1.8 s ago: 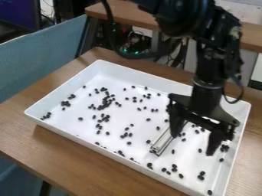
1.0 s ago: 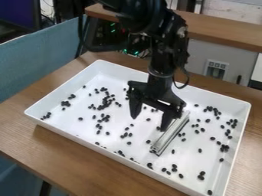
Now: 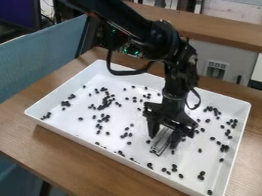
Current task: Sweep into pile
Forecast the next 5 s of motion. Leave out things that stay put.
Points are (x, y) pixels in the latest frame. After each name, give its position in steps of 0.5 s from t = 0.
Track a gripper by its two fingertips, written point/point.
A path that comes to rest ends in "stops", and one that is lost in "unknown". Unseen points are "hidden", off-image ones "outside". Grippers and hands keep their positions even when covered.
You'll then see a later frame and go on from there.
silver aluminium bar: (171, 133) (178, 132) (205, 136) (218, 142) (214, 145) (217, 145) (198, 137) (147, 124) (99, 113) (98, 101) (161, 109)
black beans: (142, 122) (142, 122) (142, 122) (142, 122) (142, 122) (142, 122) (140, 122) (134, 121) (126, 119) (124, 119) (123, 119)
black robot gripper: (152, 138)/(172, 149) (164, 140)/(179, 148) (191, 144)/(208, 153) (204, 150)/(223, 159) (200, 153)/(219, 161) (204, 154)/(223, 161) (187, 146)/(204, 152) (138, 133)/(153, 137) (89, 121)/(104, 125) (88, 108)/(103, 112) (149, 116)/(165, 122)

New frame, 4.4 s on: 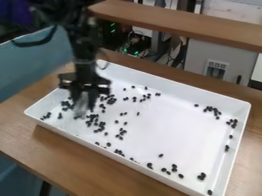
silver aluminium bar: (85, 100) (148, 108) (195, 116) (219, 127) (220, 125) (198, 121) (139, 106) (115, 95) (132, 101) (181, 133) (215, 161)
black beans: (124, 119) (123, 119) (123, 119) (123, 119) (123, 119) (122, 118) (116, 117) (112, 117) (110, 117) stops
black robot gripper: (75, 106)/(91, 110) (137, 115)/(153, 120) (183, 124)/(199, 131) (206, 135)/(222, 143) (207, 134)/(224, 140) (187, 129)/(202, 135) (129, 114)/(144, 118) (106, 102)/(121, 105) (122, 108)/(138, 111) (171, 142)/(188, 146) (202, 171)/(222, 177)

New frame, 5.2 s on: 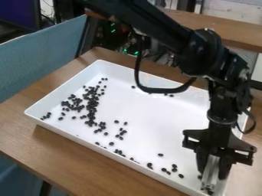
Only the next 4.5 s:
silver aluminium bar: (214, 164) (210, 170) (176, 160) (127, 138) (91, 121) (85, 113) (122, 101) (133, 107) (136, 109) (138, 110)
black beans: (110, 117) (110, 117) (108, 116) (101, 114) (94, 113) (90, 112) stops
black robot gripper: (201, 173)/(221, 180) (197, 179)/(217, 185) (165, 167)/(183, 173) (116, 145)/(132, 150) (79, 128)/(95, 133) (74, 119)/(89, 123) (113, 108)/(128, 112) (126, 116)/(142, 118) (134, 115)/(158, 118) (140, 115)/(172, 118)

